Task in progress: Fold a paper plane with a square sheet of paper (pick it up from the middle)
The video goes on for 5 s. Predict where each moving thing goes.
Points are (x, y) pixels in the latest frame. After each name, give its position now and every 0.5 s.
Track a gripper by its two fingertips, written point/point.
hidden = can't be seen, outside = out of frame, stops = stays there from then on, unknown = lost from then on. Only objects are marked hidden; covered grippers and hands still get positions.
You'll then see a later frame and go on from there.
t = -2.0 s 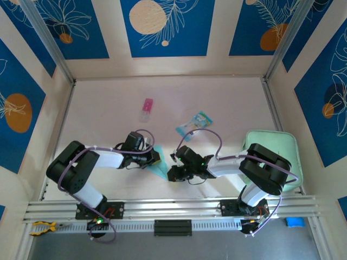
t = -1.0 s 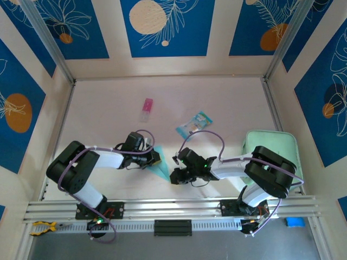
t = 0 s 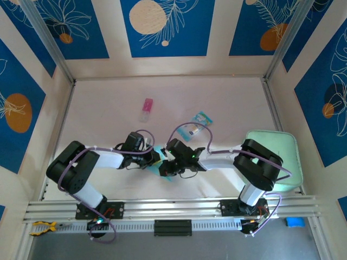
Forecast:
robot's right gripper: (161, 173)/(161, 173) (164, 177)/(164, 177) (167, 181)/(168, 181) (167, 176)/(168, 176) (160, 168)/(161, 168) (163, 171)/(163, 171) (164, 172)/(164, 172) (164, 172)/(164, 172) (164, 172)/(165, 172) (170, 181)/(170, 181) (171, 178)/(171, 178)

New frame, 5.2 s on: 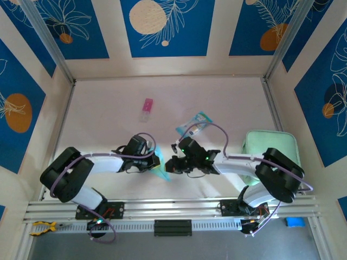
robot's left gripper: (159, 164)/(159, 164) (159, 164)/(159, 164) (159, 164)/(159, 164) (159, 164)/(159, 164) (159, 164)/(159, 164) (159, 164)/(159, 164) (159, 164)/(159, 164) (158, 164)/(158, 163) (158, 164)/(159, 164) (157, 160)/(158, 160) (153, 155)/(154, 155)
robot's right gripper: (166, 169)/(166, 169) (162, 169)/(163, 169) (168, 177)/(169, 177) (169, 176)/(169, 176) (166, 179)/(166, 179) (172, 182)/(173, 182) (161, 169)/(161, 169) stops

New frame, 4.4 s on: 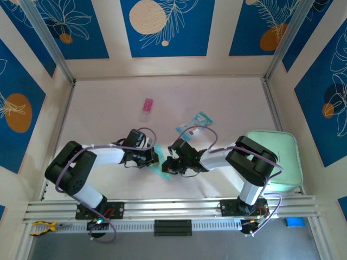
robot's left gripper: (158, 161)/(158, 161) (154, 156)/(154, 156) (147, 149)/(147, 148) (145, 146)/(145, 146) (142, 144)/(142, 144) (155, 153)/(156, 153) (161, 160)/(161, 160) stops
robot's right gripper: (163, 171)/(163, 171) (163, 170)/(163, 170) (163, 170)/(163, 170) (163, 170)/(163, 170) (164, 172)/(164, 172) (165, 173)/(165, 173) (167, 173)/(167, 174) (173, 180)/(173, 180) (175, 181)/(179, 182) (173, 181)/(177, 182) (172, 180)/(176, 181)

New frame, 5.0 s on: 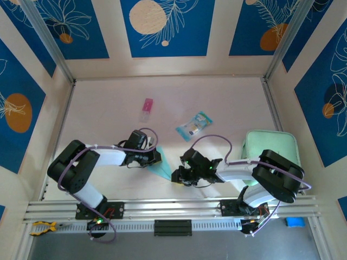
light blue folded paper: (157, 163) (157, 163) (159, 162) (164, 160) (172, 148) (176, 144) (178, 150) (175, 154) (172, 157) (172, 158) (170, 161)
robot's left gripper: (161, 160)/(161, 160) (161, 160)/(161, 160) (160, 160)/(160, 160) (147, 152)/(152, 149) (137, 152)/(143, 149) (131, 152)/(138, 149) (121, 151)/(129, 147) (119, 152)/(129, 147) (130, 153)/(136, 150) (136, 152)/(141, 149) (137, 154)/(142, 152)
robot's right gripper: (172, 180)/(176, 181) (170, 174)/(173, 175) (172, 175)/(173, 175) (176, 172)/(177, 172) (185, 163)/(185, 163) (191, 159)/(191, 159) (185, 167)/(185, 167) (169, 176)/(175, 171) (182, 162)/(185, 162) (173, 164)/(174, 165) (169, 170)/(171, 170)

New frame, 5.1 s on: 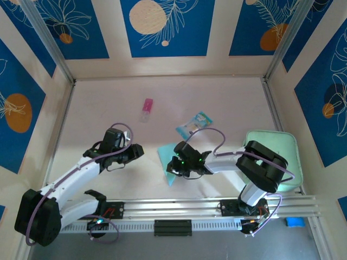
robot's left gripper: (137, 155)/(143, 152) (140, 155)/(146, 152) (150, 156)/(152, 154) (166, 154)/(167, 153) (167, 158)/(167, 158) stops
robot's right gripper: (169, 170)/(170, 171) (164, 168)/(165, 170) (172, 161)/(174, 162) (184, 164)/(186, 165) (183, 164)/(187, 167) (181, 162)/(186, 165) (179, 160)/(184, 163) (179, 157)/(183, 160) (177, 155)/(181, 158) (176, 154)/(179, 156) (177, 156)/(178, 156)

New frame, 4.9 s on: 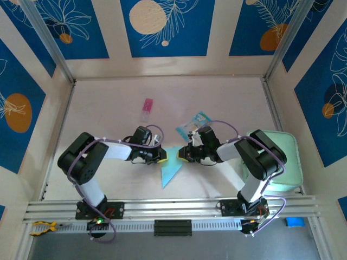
robot's left gripper: (167, 159)/(168, 158) (164, 153)/(167, 152) (160, 159)/(165, 159) (163, 172)/(169, 175) (164, 170)/(170, 176) (163, 170)/(169, 176) (164, 171)/(168, 174) stops
robot's right gripper: (177, 156)/(178, 156) (180, 155)/(180, 155) (182, 157)/(183, 157) (185, 160)/(185, 160) (185, 160)/(186, 160) (186, 159)/(186, 159) stops

